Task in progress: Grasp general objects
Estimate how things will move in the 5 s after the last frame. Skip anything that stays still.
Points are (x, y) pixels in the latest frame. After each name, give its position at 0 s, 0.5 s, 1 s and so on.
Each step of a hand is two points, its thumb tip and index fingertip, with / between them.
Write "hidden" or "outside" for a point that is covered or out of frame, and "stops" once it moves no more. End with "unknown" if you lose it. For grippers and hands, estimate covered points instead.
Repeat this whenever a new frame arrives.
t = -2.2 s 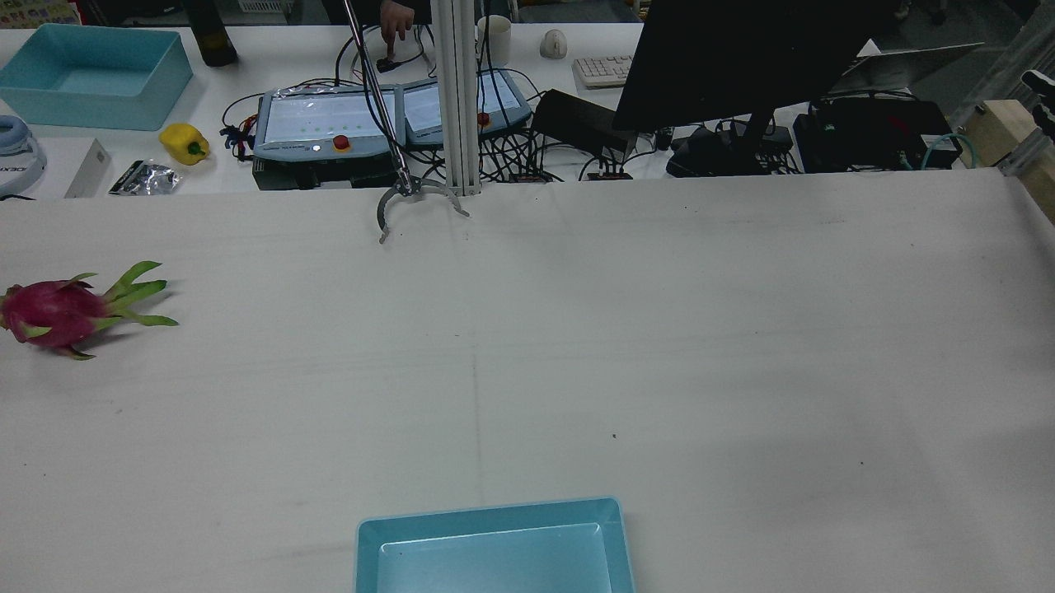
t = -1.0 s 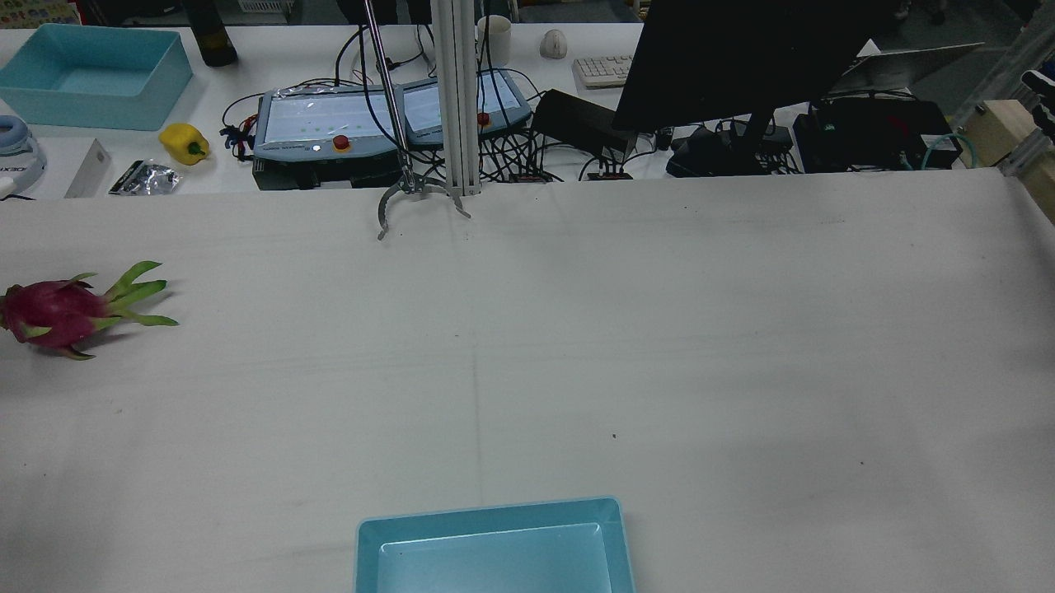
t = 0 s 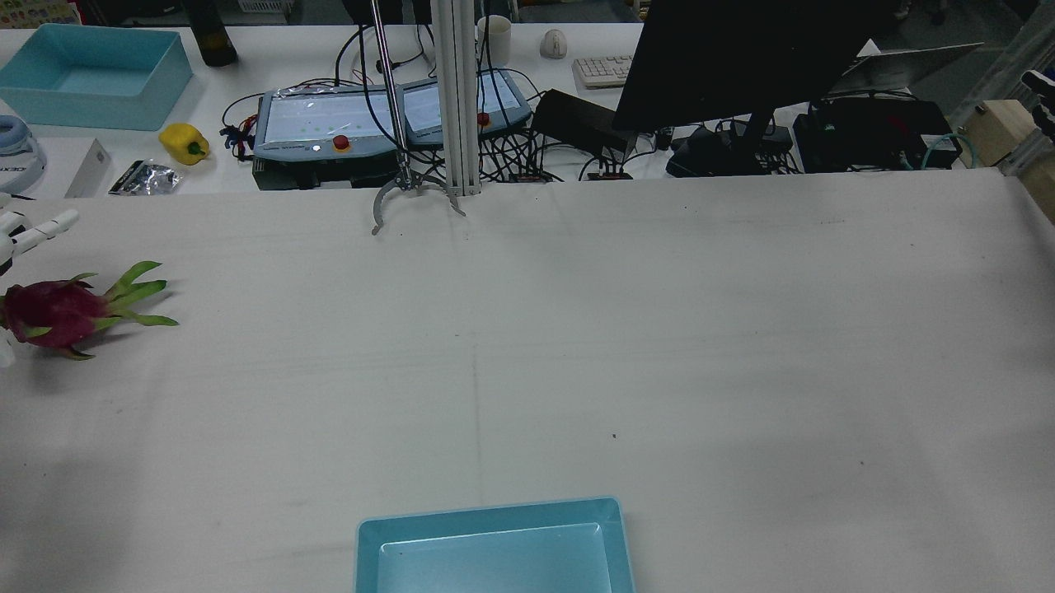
pink dragon fruit: (69, 313) (69, 313) (69, 312) (69, 310) (68, 308) (68, 307) (65, 314) (58, 322) (55, 324) (59, 312) (67, 290)
five-fingered robot hand: (8, 362)/(76, 214) (122, 379)/(182, 244) (95, 383)/(153, 246) (69, 387)/(123, 248) (50, 386)/(102, 247) (47, 383)/(98, 246) (67, 376)/(93, 268) (85, 367)/(76, 297) (87, 364)/(66, 304) (91, 348)/(70, 290) (99, 323)/(79, 265)

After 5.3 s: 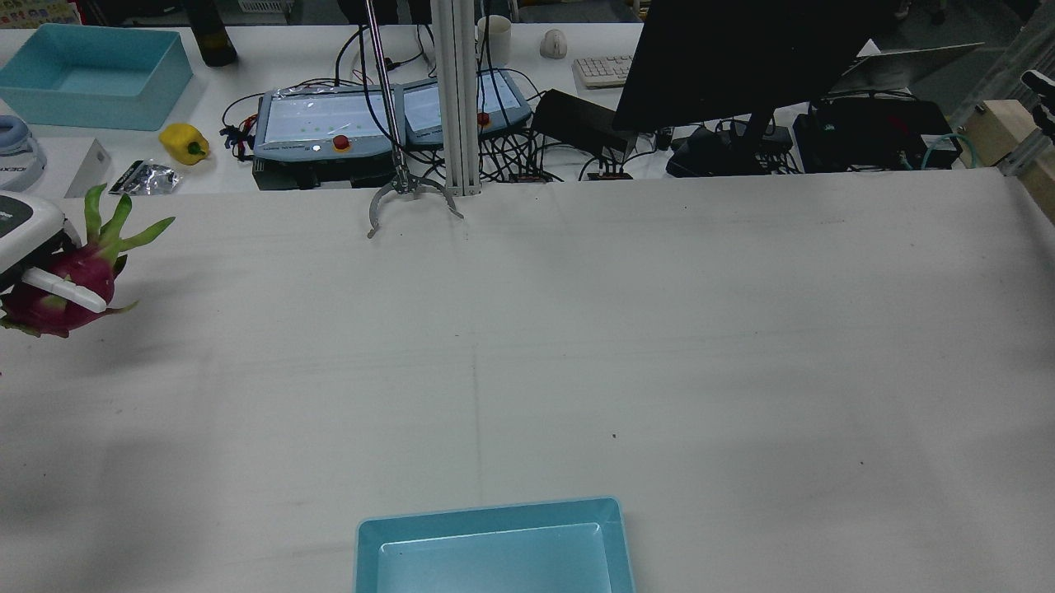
pink dragon fruit: (73, 277) (16, 219) (7, 218) (25, 226) (132, 305) (236, 377) (318, 439) (457, 503) (519, 534) (465, 576) hidden
five-fingered robot hand: (104, 308)/(84, 249) outside outside outside (35, 317)/(160, 253) (145, 390)/(271, 326) (238, 459)/(352, 390) (387, 529)/(488, 454) (444, 576)/(550, 486) (392, 591)/(537, 514) (366, 591)/(486, 521)

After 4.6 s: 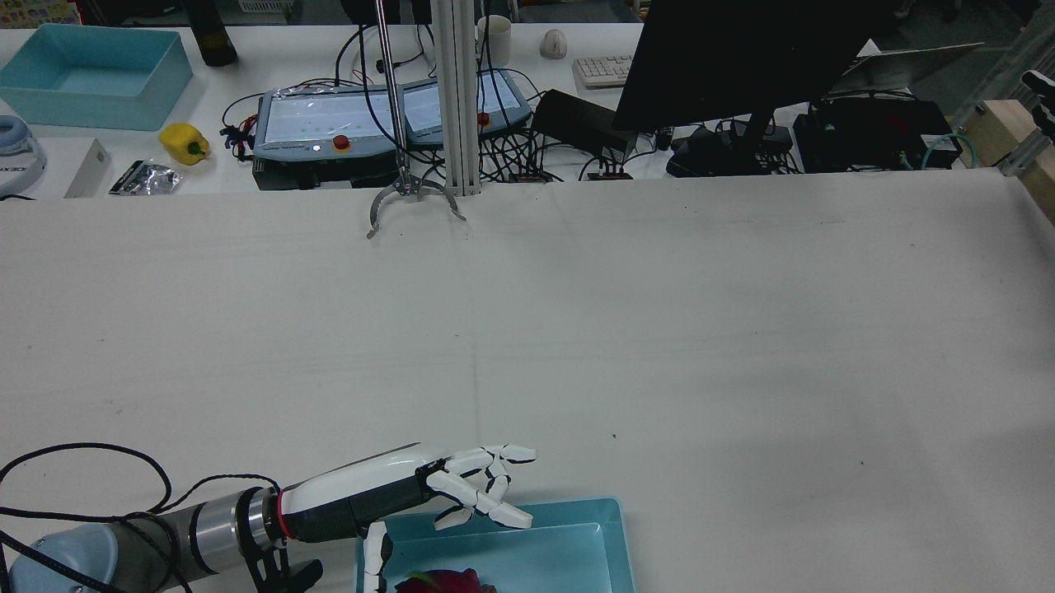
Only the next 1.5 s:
metal reacher claw tool: (401, 143) (402, 132) (399, 122) (399, 120)
five-fingered robot hand: (373, 591)/(531, 522) (363, 590)/(470, 518) (259, 417)/(354, 378) (151, 276)/(231, 251)

